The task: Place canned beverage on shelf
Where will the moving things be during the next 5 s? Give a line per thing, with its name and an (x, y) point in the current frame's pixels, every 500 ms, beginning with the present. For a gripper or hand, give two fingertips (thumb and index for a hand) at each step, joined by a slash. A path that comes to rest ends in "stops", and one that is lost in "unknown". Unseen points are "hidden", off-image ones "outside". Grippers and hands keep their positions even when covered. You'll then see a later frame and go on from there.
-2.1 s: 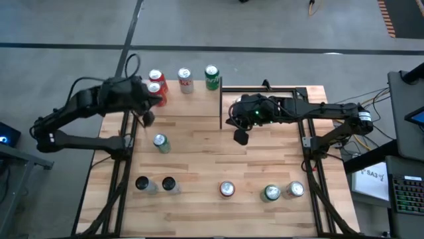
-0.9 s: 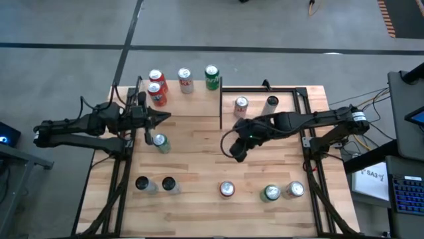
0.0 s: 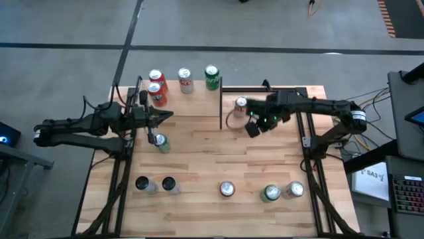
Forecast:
robot's right gripper: (262, 129)/(262, 129) (266, 101)/(266, 101) (271, 94)/(271, 94) (271, 94)/(271, 94) (269, 95)/(273, 94) (267, 97)/(275, 94) (265, 102)/(273, 99) (266, 98)/(274, 95) (266, 98)/(274, 95) (263, 98)/(274, 94) (265, 101)/(279, 97)

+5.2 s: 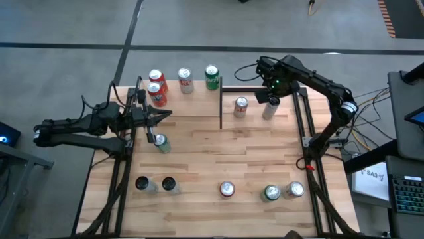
tall silver can with black lid: (271, 108) (271, 108) (271, 108) (270, 106) (263, 99) (237, 112) (224, 120) (219, 121) (212, 129) (200, 143) (188, 157)
robot's left gripper: (172, 111)/(172, 111) (172, 111)/(172, 112) (172, 111)/(172, 111) (172, 112)/(172, 112) (181, 113)/(181, 114) (191, 112)/(193, 122) (205, 117)/(207, 132) (214, 117)/(217, 130) (217, 116)/(221, 129) (217, 124)/(219, 134) (200, 155)/(193, 166)
robot's right gripper: (267, 102)/(280, 97) (266, 104)/(279, 100) (266, 107)/(277, 103) (268, 106)/(277, 103) (263, 97)/(272, 94) (242, 112)/(249, 107) (228, 123)/(235, 117) (224, 121)/(231, 115) (221, 120)/(228, 115) (220, 122)/(228, 112) (224, 147)/(220, 130)

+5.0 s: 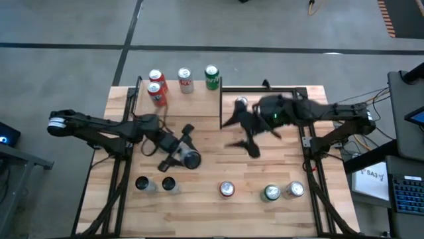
tall silver can with black lid: (188, 157) (183, 153) (184, 155) (187, 153) (191, 147) (196, 136) (201, 110) (198, 94) (197, 93) (196, 96) (195, 98)
human hand: outside outside outside outside outside outside (175, 46)/(179, 49) (105, 57)/(109, 59) (48, 31)/(54, 34) outside outside
robot's left gripper: (200, 155)/(193, 166) (193, 153)/(187, 164) (194, 154)/(187, 165) (195, 150)/(190, 162) (198, 143)/(191, 160) (191, 127)/(189, 144) (169, 101)/(175, 118) (155, 98)/(162, 114) (147, 96)/(155, 111) stops
robot's right gripper: (224, 147)/(220, 130) (203, 161)/(199, 144) (193, 161)/(189, 142) (185, 163)/(181, 143) (183, 159)/(180, 145) (189, 143)/(189, 129) (192, 109)/(197, 99) (189, 90)/(195, 82) (188, 89)/(194, 82) (188, 93)/(193, 85) (187, 95)/(194, 87)

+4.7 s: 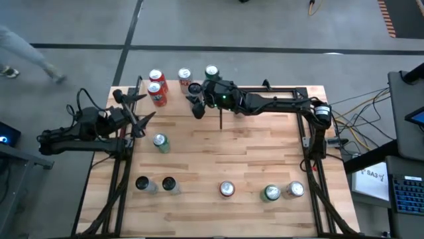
robot's left gripper: (147, 96)/(156, 111) (148, 96)/(156, 111) (148, 96)/(156, 111) (148, 96)/(156, 111) (148, 96)/(156, 111) (148, 96)/(156, 111) (148, 96)/(156, 111) (148, 96)/(156, 112) (148, 96)/(156, 112) (155, 97)/(163, 113) (167, 98)/(174, 113)
robot's right gripper: (187, 95)/(193, 87) (187, 96)/(194, 88) (186, 97)/(194, 87) (186, 94)/(195, 84) (190, 90)/(199, 79) (200, 97)/(205, 88) (205, 94)/(205, 94) (203, 97)/(203, 97) (199, 98)/(199, 98) (202, 98)/(202, 98) (218, 104)/(218, 104)

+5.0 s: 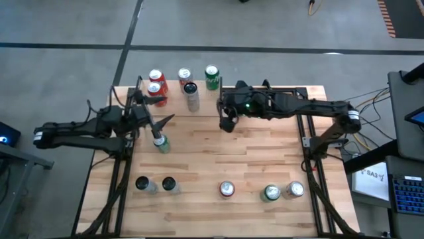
robot's left gripper: (167, 98)/(174, 113) (175, 95)/(181, 110) (178, 93)/(184, 110) (185, 92)/(192, 108) (189, 85)/(196, 100) (190, 81)/(197, 95) (191, 81)/(198, 95) (190, 79)/(198, 92) (187, 77)/(195, 91) (187, 79)/(196, 96) (188, 79)/(197, 94)
robot's right gripper: (218, 104)/(218, 104) (231, 118)/(231, 118) (237, 127)/(237, 127) stops

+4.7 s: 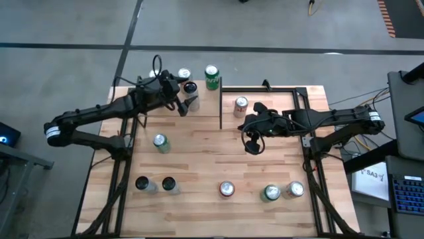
tall silver can with black lid: (192, 97) (192, 97) (186, 99) (170, 105) (154, 111) (141, 114) (139, 108) (138, 106) stops
robot's left gripper: (188, 79)/(197, 95) (190, 81)/(199, 95) (192, 83)/(198, 93) (182, 85)/(188, 96) (152, 95)/(159, 104) (139, 97)/(146, 106) (135, 93)/(144, 100) (133, 90)/(143, 97) stops

